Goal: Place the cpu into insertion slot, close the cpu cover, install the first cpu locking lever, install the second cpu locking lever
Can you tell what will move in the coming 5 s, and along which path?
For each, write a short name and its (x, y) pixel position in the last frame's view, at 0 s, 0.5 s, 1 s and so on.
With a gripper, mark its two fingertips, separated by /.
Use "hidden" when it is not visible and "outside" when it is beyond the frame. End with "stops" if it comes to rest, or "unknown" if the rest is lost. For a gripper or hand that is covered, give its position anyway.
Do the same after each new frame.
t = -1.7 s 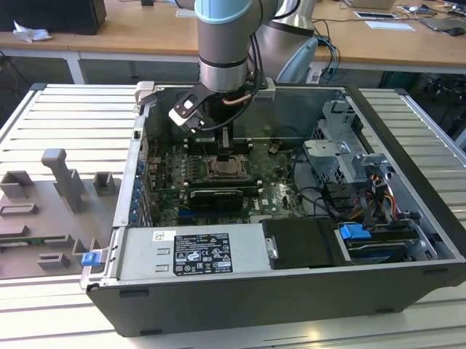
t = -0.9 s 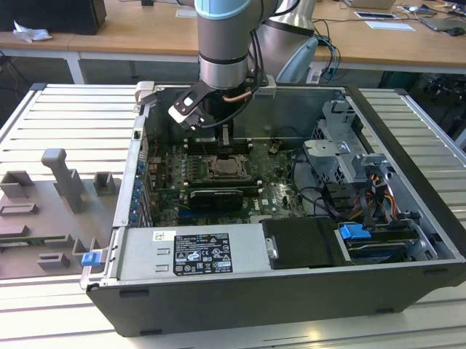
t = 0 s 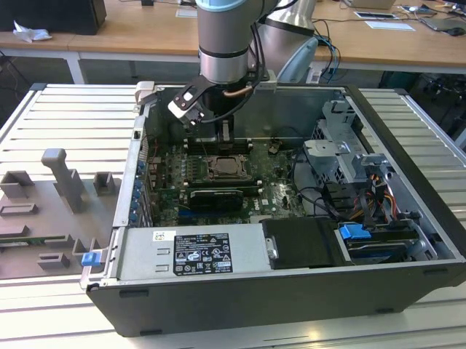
gripper: (224, 157)/(224, 157) (224, 155)/(224, 155) (225, 152)/(225, 152) (225, 146)/(225, 146) stops

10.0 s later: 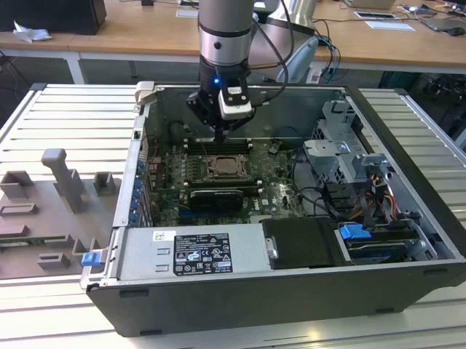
gripper: (220, 143)/(220, 143) (220, 143)/(220, 143) (220, 143)/(219, 143) (219, 143)/(219, 143) (219, 143)/(219, 143) (219, 144)/(219, 144) (216, 144)/(216, 144) (207, 144)/(207, 144) (199, 144)/(199, 144) (196, 145)/(196, 145) (194, 143)/(194, 143)

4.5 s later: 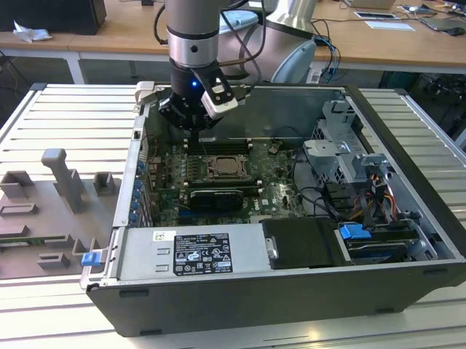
thin metal CPU locking lever: (203, 148) (208, 148) (212, 149) (217, 149) (221, 150) stops
gripper: (196, 145)/(196, 145) (194, 143)/(194, 143) (194, 141)/(194, 141) (200, 141)/(199, 141) (210, 141)/(210, 141) (219, 141)/(219, 141) (220, 141)/(220, 141) (222, 142)/(222, 142) (223, 146)/(222, 146) stops

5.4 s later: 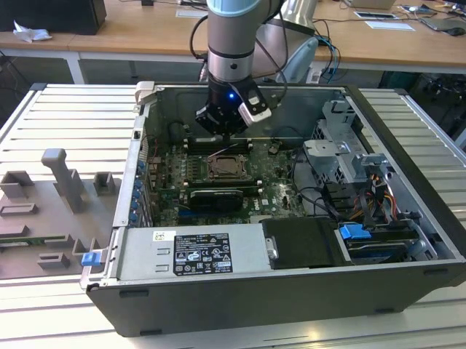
gripper: (226, 147)/(226, 147) (227, 147)/(227, 147) (229, 148)/(229, 148) (231, 149)/(231, 149) (232, 151)/(232, 151) (232, 153)/(232, 153) (233, 154)/(232, 154) (233, 155)/(232, 155) (233, 155)/(232, 155) (233, 150)/(233, 150) (233, 150)/(233, 150)

